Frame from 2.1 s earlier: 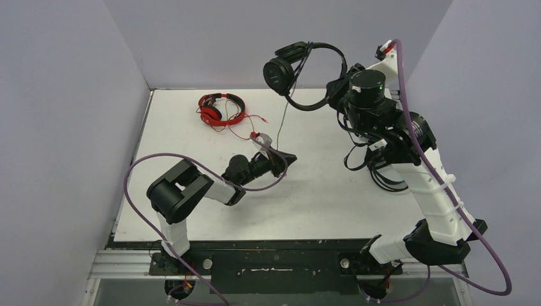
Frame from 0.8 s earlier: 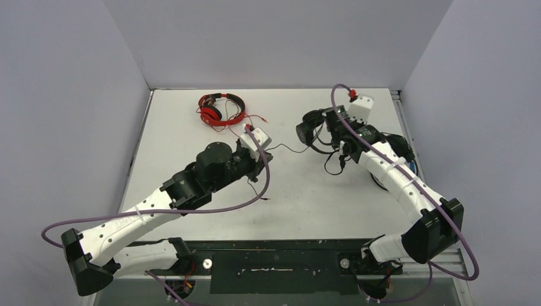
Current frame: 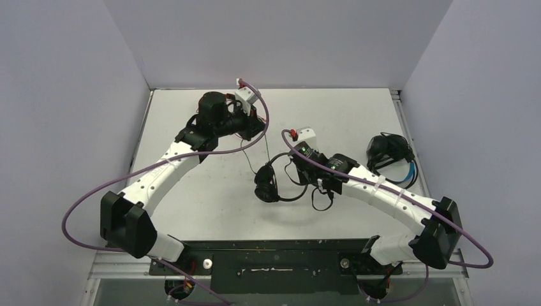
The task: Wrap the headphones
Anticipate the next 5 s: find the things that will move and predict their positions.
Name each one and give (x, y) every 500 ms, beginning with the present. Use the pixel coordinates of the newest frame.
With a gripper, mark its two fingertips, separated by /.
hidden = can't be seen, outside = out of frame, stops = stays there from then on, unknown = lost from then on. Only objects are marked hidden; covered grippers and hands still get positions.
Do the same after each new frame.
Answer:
black wired headphones: (278, 179) (276, 167) (279, 146) (285, 123) (294, 107) (304, 109) (296, 139) (281, 172) (278, 178) (277, 180) (280, 171)
robot's left gripper: (267, 126)/(267, 126) (269, 126)/(269, 126) (271, 128)/(271, 128) (275, 143)/(276, 144) (286, 155)/(286, 155) (290, 168)/(290, 168) (278, 167)/(278, 167) (270, 164)/(270, 164) (267, 161)/(267, 161) stops
robot's right gripper: (301, 173)/(302, 172) (301, 161)/(301, 161) (306, 142)/(307, 142) (307, 124)/(308, 124) (319, 114)/(320, 114) (335, 113)/(336, 114) (329, 146)/(330, 146) (308, 167)/(309, 167) (303, 173)/(303, 173) (296, 172)/(297, 172) (305, 163)/(305, 163)

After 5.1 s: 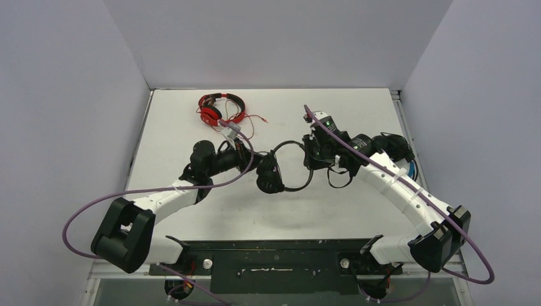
black wired headphones: (281, 167) (280, 157) (298, 146) (308, 146) (320, 147) (332, 150) (334, 156) (332, 159) stops
robot's left gripper: (267, 158)/(267, 158) (270, 153)/(271, 154) (259, 155)/(265, 157) (250, 161)/(257, 163) (246, 164)/(254, 166) (225, 163)/(240, 164) (207, 164)/(230, 159) (198, 159)/(221, 151) (184, 152)/(203, 139) (230, 162)/(251, 157) (274, 183)/(293, 185)
robot's right gripper: (304, 163)/(304, 163) (303, 155)/(304, 155) (321, 147)/(322, 147) (331, 149)/(332, 149) (346, 151)/(347, 151) (355, 162)/(356, 162) (354, 157)/(361, 160) (356, 148)/(370, 154) (328, 141)/(347, 145) (349, 152)/(366, 159) (351, 154)/(364, 160)

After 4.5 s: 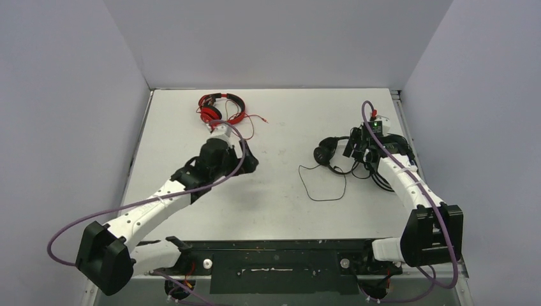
black wired headphones: (331, 161) (331, 161) (331, 161) (331, 160) (333, 158) (335, 143) (328, 141) (317, 143) (298, 157) (284, 168) (281, 171)
robot's left gripper: (236, 164)/(256, 161) (276, 184)/(295, 187) (297, 184)/(313, 187) (305, 187)/(314, 188) (308, 186)/(308, 186) (316, 200)/(316, 200) (320, 189)/(320, 189) (316, 154)/(316, 154) (312, 138)/(312, 138) (294, 124)/(295, 123) (278, 117)/(280, 116)
robot's right gripper: (350, 153)/(366, 159) (351, 154)/(363, 160) (350, 160)/(360, 166) (353, 164)/(355, 165) (356, 162)/(356, 163) (361, 143)/(362, 143) (358, 133)/(358, 134) (341, 144)/(341, 145) (319, 156)/(319, 156) (307, 166)/(307, 166) (303, 170)/(304, 169)

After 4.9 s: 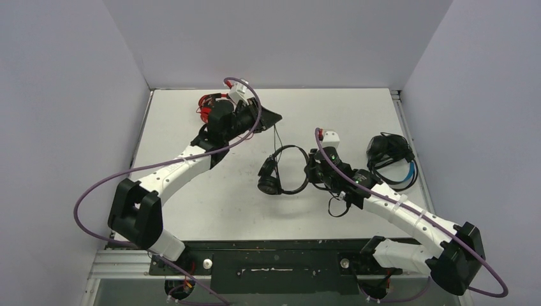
black wired headphones: (281, 170) (280, 175) (280, 181) (277, 173) (277, 158) (280, 152) (280, 150) (279, 150) (279, 150) (277, 154) (271, 152)
robot's left gripper: (280, 116)/(281, 116) (272, 113)/(274, 112) (271, 116)/(274, 115) (269, 133)/(272, 131) (220, 131)/(236, 125) (211, 168)/(227, 165) (239, 181)/(253, 182) (252, 176)/(264, 179) (258, 155)/(260, 156) (257, 125)/(257, 125) (269, 131)/(269, 131)
robot's right gripper: (304, 169)/(305, 169) (301, 175)/(302, 175) (303, 176)/(304, 176) (301, 165)/(302, 165) (307, 154)/(308, 154) (308, 146)/(309, 146) (306, 144)/(307, 144) (306, 145)/(306, 145) (305, 145)/(305, 146) (303, 150)/(304, 150) (295, 148)/(296, 148)

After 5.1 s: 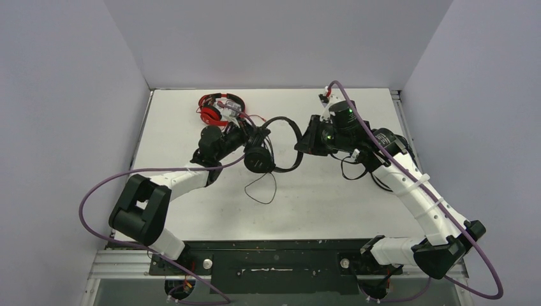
black wired headphones: (270, 151) (265, 123) (275, 98) (292, 78) (314, 73) (323, 92) (303, 135) (286, 162) (280, 169) (276, 166) (277, 151)
robot's left gripper: (269, 130)/(270, 130) (272, 135)/(274, 136) (283, 151)/(285, 152) (291, 165)/(291, 165) (291, 176)/(291, 176) (290, 175)/(290, 175) (282, 159)/(282, 159) (274, 139)/(274, 139) (271, 131)/(271, 131) stops
robot's right gripper: (294, 147)/(295, 147) (288, 124)/(288, 125) (299, 103)/(300, 103) (316, 86)/(316, 87) (345, 83)/(346, 84) (353, 101)/(354, 101) (335, 140)/(336, 140) (314, 161)/(315, 161) (303, 167)/(304, 167) (301, 165)/(301, 165) (304, 150)/(305, 150)

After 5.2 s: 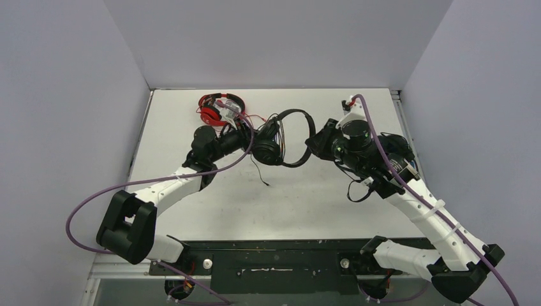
black wired headphones: (280, 140) (281, 122) (286, 106) (293, 96) (295, 93) (296, 91) (297, 89) (298, 87) (308, 90) (320, 93) (319, 115)
robot's left gripper: (272, 135)/(273, 136) (280, 147)/(281, 147) (292, 157)/(293, 158) (298, 162)/(299, 163) (280, 144)/(295, 156) (282, 137)/(298, 153) (286, 123)/(302, 138) (304, 139)/(304, 139) (298, 151)/(298, 151) (299, 166)/(299, 166) (292, 169)/(292, 169)
robot's right gripper: (306, 141)/(307, 141) (306, 126)/(306, 127) (313, 114)/(313, 115) (320, 106)/(320, 106) (321, 102)/(322, 103) (324, 101)/(324, 101) (322, 99)/(323, 99) (325, 97)/(326, 97) (340, 95)/(340, 96) (351, 103)/(352, 103) (344, 135)/(345, 135)

